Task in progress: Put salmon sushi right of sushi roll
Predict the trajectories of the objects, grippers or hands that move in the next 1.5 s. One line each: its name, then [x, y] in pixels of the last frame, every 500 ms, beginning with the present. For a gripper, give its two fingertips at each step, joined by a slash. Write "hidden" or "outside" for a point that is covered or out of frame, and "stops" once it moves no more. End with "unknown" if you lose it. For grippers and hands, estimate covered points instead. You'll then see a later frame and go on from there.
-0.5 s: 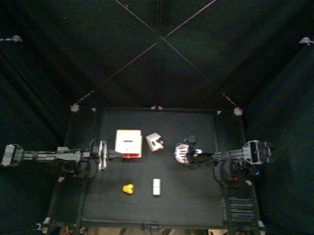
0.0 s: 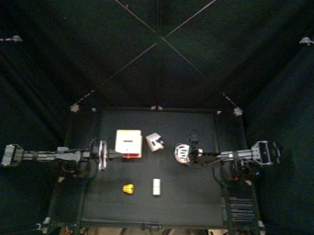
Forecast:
salmon sushi: [184, 154] [185, 168] [183, 179] [181, 184]
robot's right gripper: [177, 150]/[184, 150] [175, 163]/[183, 163] [179, 178]/[187, 177] [178, 183]/[187, 182]

